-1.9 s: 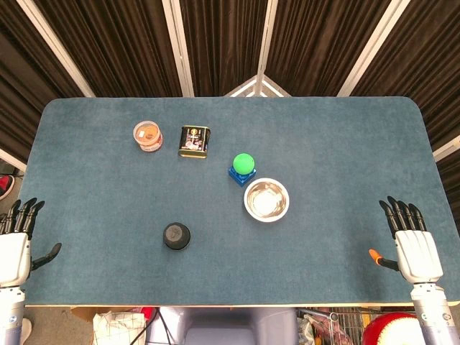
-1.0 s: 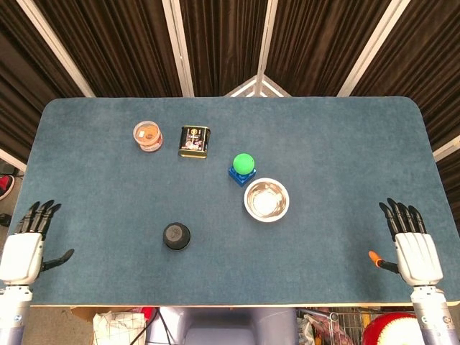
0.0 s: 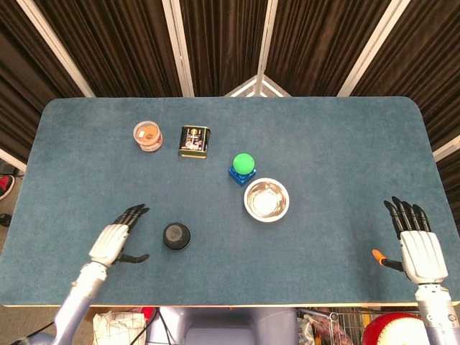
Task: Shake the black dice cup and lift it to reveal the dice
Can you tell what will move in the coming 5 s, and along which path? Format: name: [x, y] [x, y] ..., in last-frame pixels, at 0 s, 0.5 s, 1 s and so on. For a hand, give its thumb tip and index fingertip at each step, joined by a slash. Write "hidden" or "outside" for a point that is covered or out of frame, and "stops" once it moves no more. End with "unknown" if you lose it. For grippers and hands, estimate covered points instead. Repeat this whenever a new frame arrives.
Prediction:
black dice cup: [176, 236] [176, 236] [176, 236] [177, 237] [176, 237] [176, 237] [177, 237] [176, 236] [165, 222] [143, 205] [165, 224]
black round dice tray: [177, 237] [177, 237] [177, 237] [178, 239] [177, 239] [177, 239] [178, 239] [177, 237] [166, 223] [144, 207] [167, 225]
left robot hand: [148, 256]/[149, 208] [170, 255]/[172, 210] [178, 257]/[180, 212] [180, 257]/[183, 211] [177, 254]/[179, 210] [176, 253]/[179, 211] [177, 253]/[181, 218] [177, 252]/[180, 221] [162, 239]/[169, 207] [139, 220]/[152, 189] [165, 243]/[173, 209]
right robot hand: [374, 250]/[385, 201] [374, 250]/[387, 201] [375, 251]/[387, 201] [375, 250]/[387, 201] [373, 250]/[385, 201] [373, 252]/[385, 203] [374, 253]/[385, 204] [373, 254]/[383, 204] [372, 254]/[382, 204] [369, 256]/[379, 206] [368, 256]/[376, 206]

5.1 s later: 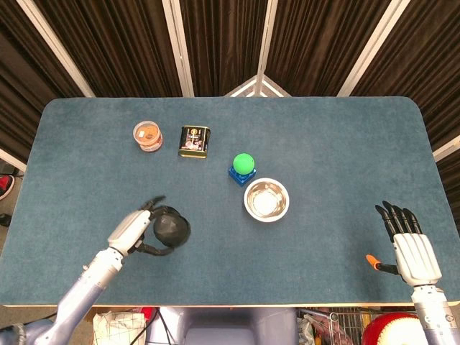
black dice cup: [171, 229] [168, 226] [152, 207] [153, 213] [157, 217] [135, 203] [152, 219] [161, 217] [168, 217] [171, 216] [174, 219]
black round dice tray: [175, 230] [172, 227] [153, 209] [156, 214] [162, 219] [136, 205] [155, 221] [163, 219] [170, 219] [172, 218] [175, 221]
left robot hand: [172, 249]/[179, 215] [167, 245]/[176, 211] [147, 226]/[158, 192] [152, 231]/[159, 197] [160, 238]/[167, 203] [128, 220]/[144, 189] [152, 236]/[159, 205] [161, 234]/[167, 203] [168, 234]/[174, 204] [170, 231]/[176, 202] [172, 236]/[180, 200]

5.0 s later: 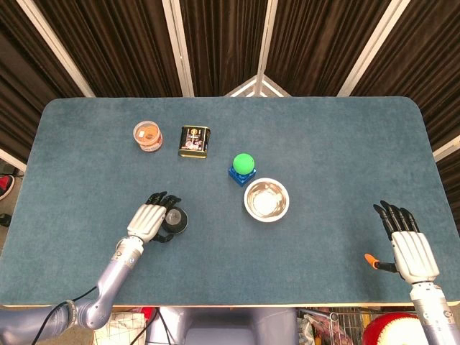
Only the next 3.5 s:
black dice cup: [174, 219] [173, 220] [173, 220] [174, 220] [184, 219] [202, 219] [210, 221] [211, 222]
left robot hand: [172, 236]/[180, 200] [171, 237]/[180, 197] [169, 236]/[179, 199] [171, 235]/[179, 204] [179, 234]/[190, 203] [198, 233]/[208, 204] [208, 240]/[219, 198] [163, 238]/[172, 192]

